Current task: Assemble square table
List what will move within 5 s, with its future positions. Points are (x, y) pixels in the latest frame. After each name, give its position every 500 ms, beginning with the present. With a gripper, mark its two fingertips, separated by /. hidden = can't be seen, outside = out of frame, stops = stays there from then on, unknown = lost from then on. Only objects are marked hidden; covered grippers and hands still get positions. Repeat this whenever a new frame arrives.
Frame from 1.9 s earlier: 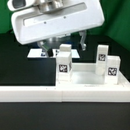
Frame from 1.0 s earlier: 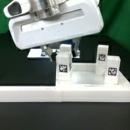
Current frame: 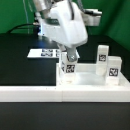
white tagged table leg: (68, 67) (68, 68) (64, 68) (64, 68) (64, 68) (64, 68) (65, 68) (66, 68) (66, 68) (68, 68) (65, 68)
gripper: (67, 58)/(72, 61) (69, 57)/(74, 62) (62, 57)/(80, 58) (50, 61)/(76, 58) (53, 63)/(75, 60) (58, 62)/(68, 61) (63, 61)/(66, 63) (58, 61)/(73, 62) (55, 63)/(80, 61) (59, 65)/(80, 62) (61, 64)/(72, 63)

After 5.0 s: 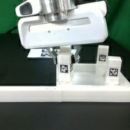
gripper: (61, 64)/(72, 63) (65, 64)/(70, 66) (65, 63)/(69, 66) (57, 65)/(79, 65) (52, 66)/(79, 62) (60, 65)/(72, 64) (62, 64)/(70, 65) (67, 64)/(71, 66) (71, 65)/(71, 68) (68, 62)/(83, 66) (58, 65)/(81, 65)

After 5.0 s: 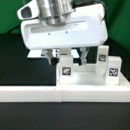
gripper: (58, 65)/(81, 65) (55, 66)/(82, 64) (62, 65)/(73, 65) (66, 65)/(73, 66) (71, 65)/(73, 68) (72, 65)/(74, 69) (62, 63)/(78, 66) (56, 65)/(81, 64) (62, 65)/(77, 65) (64, 64)/(73, 66) (71, 63)/(73, 67)

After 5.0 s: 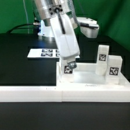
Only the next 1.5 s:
white tagged table leg: (68, 68) (67, 69) (65, 70) (65, 70)
gripper: (71, 63)/(73, 67) (73, 64)/(70, 68) (76, 61)/(69, 70) (78, 34)/(73, 38)

